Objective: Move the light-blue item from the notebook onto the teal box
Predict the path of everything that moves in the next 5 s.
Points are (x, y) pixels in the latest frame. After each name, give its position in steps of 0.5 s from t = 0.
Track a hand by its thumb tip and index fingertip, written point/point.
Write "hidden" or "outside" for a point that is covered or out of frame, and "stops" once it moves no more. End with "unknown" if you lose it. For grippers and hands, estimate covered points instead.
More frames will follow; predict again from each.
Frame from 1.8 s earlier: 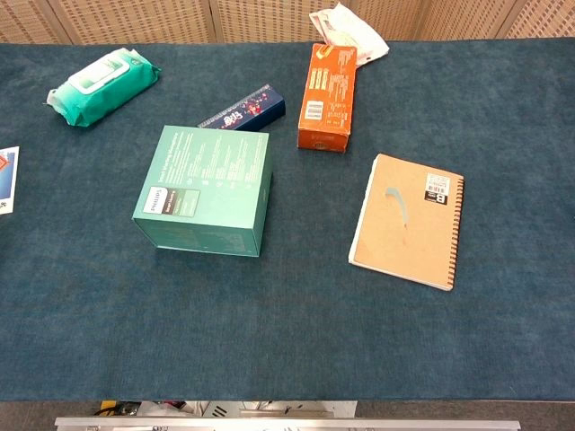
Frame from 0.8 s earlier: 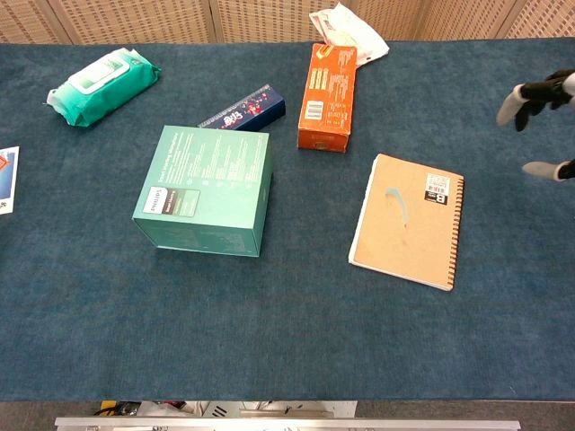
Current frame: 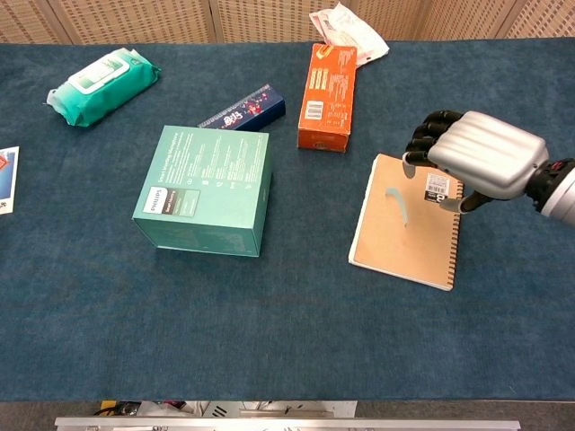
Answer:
light-blue sticky note: (399, 203) (399, 203) (399, 203) (399, 203) (399, 203) (400, 206) (402, 209) (406, 215) (401, 199) (337, 152) (264, 144)
right robot hand: (442, 204)/(410, 176) (428, 218)/(393, 193) (420, 216)/(391, 197) (417, 212)/(392, 197) (414, 214)/(395, 202) (411, 215)/(399, 207) (409, 216)/(402, 211) (411, 216)/(405, 213) (402, 202)/(400, 198) (337, 155)/(337, 150) (263, 146)/(264, 141)

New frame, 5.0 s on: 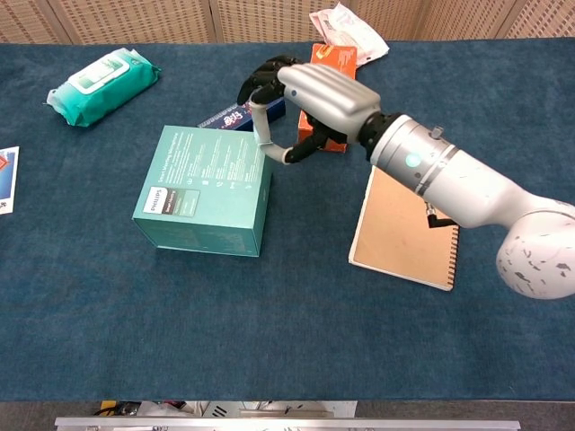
light-blue sticky note: (264, 144) (206, 153) (204, 161) (203, 164) (204, 165) (204, 167) stops
left robot hand: outside outside outside outside outside outside (7, 150)/(46, 97) (47, 150)/(90, 119) (105, 154)/(146, 138) (151, 162)/(191, 153) (166, 169)/(204, 163)
right robot hand: (263, 146)/(264, 141) (202, 156)/(206, 149) (202, 166)/(204, 159) (202, 172)/(195, 158) (212, 151)/(192, 120) (279, 74)/(258, 37) (413, 20)/(401, 6) (496, 12)/(489, 13) (517, 16)/(509, 18) (533, 17)/(525, 20) (546, 13)/(536, 17)

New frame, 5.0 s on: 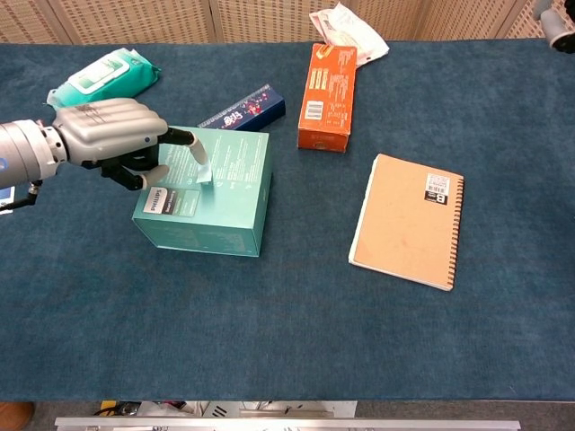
left robot hand: (166, 169)/(204, 163) (164, 166)/(201, 161) (164, 165)/(201, 161) (169, 166)/(205, 162) (172, 162)/(208, 158) (172, 161)/(209, 159) (165, 159)/(201, 155) (161, 161)/(197, 156) (157, 158)/(195, 154) (160, 166)/(196, 162) (161, 160)/(197, 154)
right robot hand: (546, 13)/(536, 17) (552, 12)/(542, 14) (556, 10)/(546, 13) (562, 10)/(551, 13) (563, 11)/(553, 15) (568, 12)/(557, 15) (567, 11)/(556, 14) (568, 10)/(559, 13) (570, 10)/(562, 12) (573, 13)/(569, 8) (573, 14)/(567, 11)

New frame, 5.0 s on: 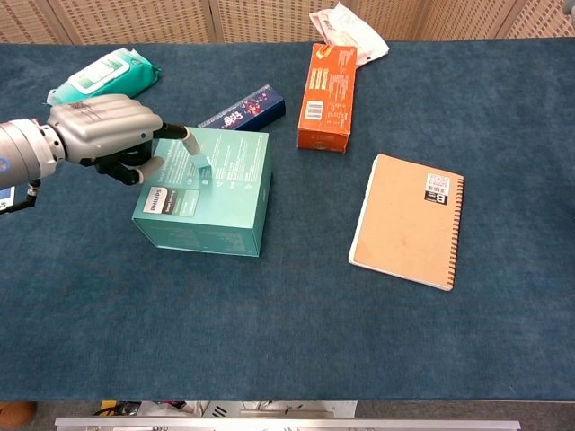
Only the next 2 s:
light-blue sticky note: (200, 162) (205, 172) (206, 175) (206, 173) (205, 169)
left robot hand: (161, 160)/(197, 154) (166, 170)/(203, 166) (170, 171)/(206, 167) (166, 166)/(203, 159) (88, 117)/(128, 87)

